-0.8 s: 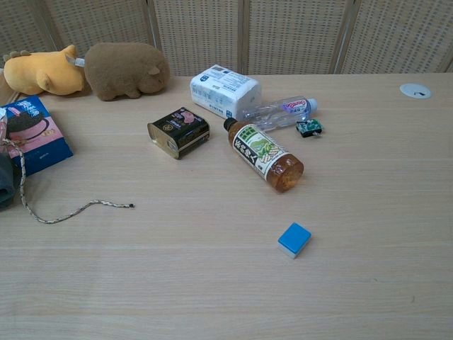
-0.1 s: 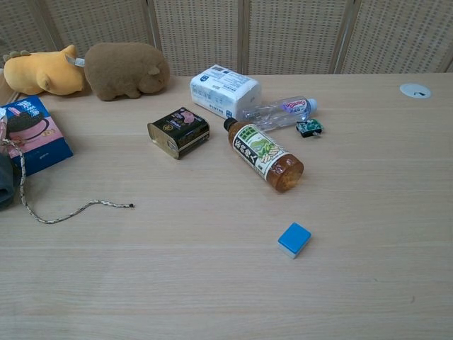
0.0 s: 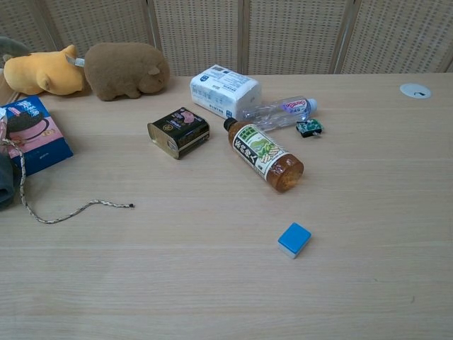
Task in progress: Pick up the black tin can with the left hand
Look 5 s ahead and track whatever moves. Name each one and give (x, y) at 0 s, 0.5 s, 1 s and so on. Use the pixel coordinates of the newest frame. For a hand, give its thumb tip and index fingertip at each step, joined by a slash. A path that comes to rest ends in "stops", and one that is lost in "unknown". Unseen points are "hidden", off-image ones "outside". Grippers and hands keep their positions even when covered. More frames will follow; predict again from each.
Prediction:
black tin can: (179, 132) (179, 132) (179, 132) (179, 132) (176, 132) (175, 132) (174, 135) (176, 136) (171, 109) (155, 60) (132, 1)
left robot hand: (0, 110)/(30, 51) (103, 146)/(136, 86) (156, 147)/(187, 95) (185, 155)/(214, 108) (178, 157)/(208, 112) (174, 159)/(202, 114) (176, 158)/(202, 112) (181, 155)/(203, 111) (177, 126)/(196, 81) (174, 105)/(191, 58) outside

